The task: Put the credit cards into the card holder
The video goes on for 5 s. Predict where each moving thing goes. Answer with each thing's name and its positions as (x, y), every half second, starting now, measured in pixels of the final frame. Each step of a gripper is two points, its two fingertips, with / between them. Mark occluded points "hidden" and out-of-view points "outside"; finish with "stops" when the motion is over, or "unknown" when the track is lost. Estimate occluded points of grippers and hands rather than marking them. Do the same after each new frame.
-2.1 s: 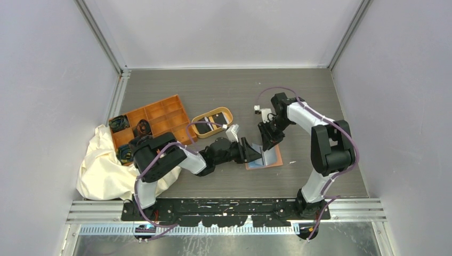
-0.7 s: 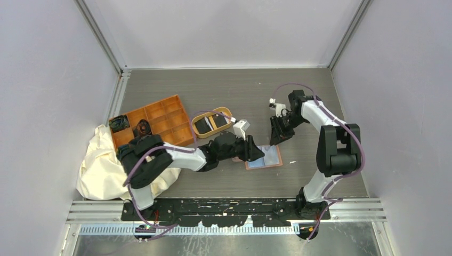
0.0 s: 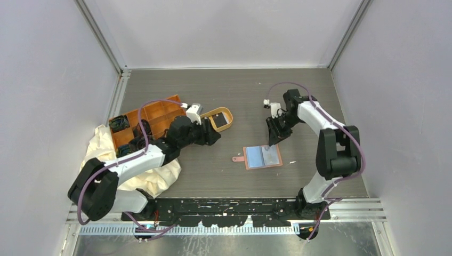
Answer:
yellow oval card tray: (213, 122) (213, 122) (213, 122) (231, 124) (260, 125) stops
silver credit card: hidden (209, 124) (209, 124) (228, 124) (256, 126) stops
black credit card: hidden (203, 127) (203, 127) (221, 125) (250, 126) stops
robot's left gripper: (209, 133)/(220, 135) (191, 137)/(203, 138) (182, 142)/(193, 143) (185, 142)/(196, 143) (200, 146)/(209, 148) (225, 139)/(232, 140) (229, 138)/(236, 139) (235, 134)/(242, 135) stops
robot's right gripper: (269, 145)/(273, 143) (236, 106)/(242, 102) (223, 121)/(226, 119) (245, 127)/(247, 126) (277, 122)/(282, 120) (254, 119)/(261, 119) (255, 123)/(262, 125) (252, 123)/(258, 126) (249, 120)/(253, 123) (247, 124)/(251, 127) (247, 126)/(251, 128)

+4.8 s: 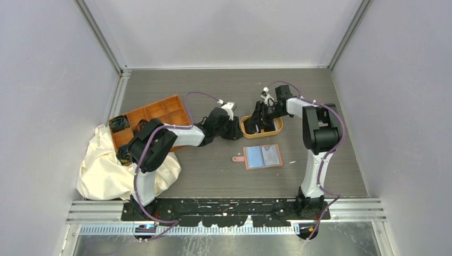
silver credit card: (256, 127) (258, 127) (260, 125) (262, 125) (263, 124) (264, 124) (265, 124) (265, 123) (268, 121) (270, 114) (256, 121)
robot's left gripper: (236, 134)/(242, 135) (226, 133)/(233, 135) (223, 135)/(230, 136) (239, 122)/(245, 122) (257, 123)/(262, 124) (255, 119)/(262, 118) (231, 122)/(240, 123) (224, 134)/(232, 135) (224, 137)/(231, 138) (230, 139)/(235, 139) (233, 131)/(237, 134)
robot's right gripper: (246, 126)/(251, 129) (250, 125)/(253, 128) (255, 123)/(257, 126) (259, 123)/(261, 125) (262, 123)/(264, 125) (263, 123)/(265, 125) (264, 123)/(266, 125) (266, 123)/(267, 125) (269, 122)/(269, 123) (273, 113)/(273, 113) (257, 119)/(257, 119)

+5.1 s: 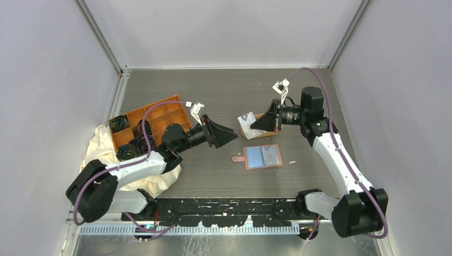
silver credit card: (249, 124) (245, 134) (242, 145) (247, 161) (250, 159) (249, 157) (247, 155) (245, 153) (246, 155) (248, 157) (249, 158)
robot's left gripper: (233, 131)/(237, 134) (238, 132)/(240, 135) (239, 138)/(239, 139) (243, 158)/(244, 158) (249, 154)/(249, 154) (251, 151)/(252, 150) (249, 151)/(249, 151) (241, 149)/(241, 149) (243, 151)/(243, 151) (244, 153)/(244, 153) (245, 155)/(246, 155)
robot's right gripper: (252, 125)/(252, 125) (244, 136)/(244, 136) (250, 150)/(255, 133) (271, 165)/(271, 148) (278, 158)/(278, 145) (281, 156)/(281, 145) (275, 157)/(273, 149) stops

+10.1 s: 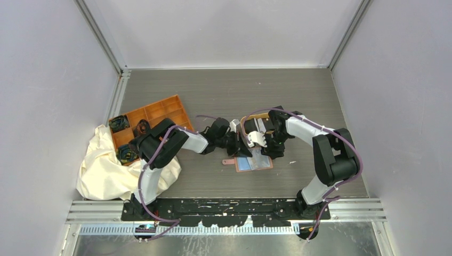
robot's left gripper: (251, 157)/(252, 156) (252, 156)/(253, 156) (253, 157)/(254, 156) (253, 157)/(254, 156) (253, 157)/(254, 156) (253, 156)/(255, 155) (253, 156)/(255, 155) (252, 157)/(254, 156) (246, 152)/(248, 153) (223, 129)/(238, 138) (225, 130)/(238, 135)
robot's right gripper: (272, 159)/(270, 151) (271, 158)/(269, 149) (262, 154)/(261, 145) (244, 163)/(244, 162) (246, 161)/(245, 159) (249, 160)/(249, 159) (255, 159)/(255, 158) (260, 157)/(260, 153) (269, 138)/(277, 124) (259, 110)/(270, 103) (257, 112)/(267, 112)

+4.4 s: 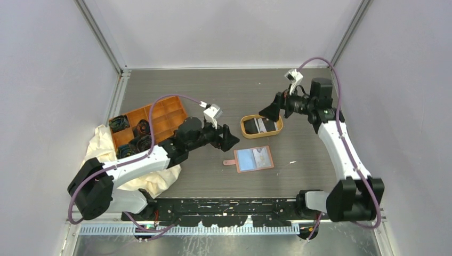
black credit card: (251, 127) (251, 127) (251, 127) (251, 127) (251, 127) (250, 127) (249, 127) (250, 127) (252, 127) (258, 127) (263, 127)
robot's left gripper: (226, 130)/(239, 139) (224, 130)/(238, 135) (225, 124)/(233, 126) (233, 124)/(242, 126) (240, 128)/(245, 129) (241, 127)/(243, 127) (241, 126)/(243, 127) (241, 126)/(243, 127) (241, 127)/(245, 128) (240, 129)/(245, 131) (237, 131)/(243, 132)
robot's right gripper: (260, 113)/(271, 105) (257, 110)/(268, 110) (253, 120)/(261, 121) (253, 123)/(260, 124) (252, 125)/(258, 127) (249, 122)/(252, 124) (248, 124)/(251, 126) (247, 127)/(250, 130) (250, 126)/(253, 128) (256, 125)/(258, 127) (262, 126)/(262, 126)

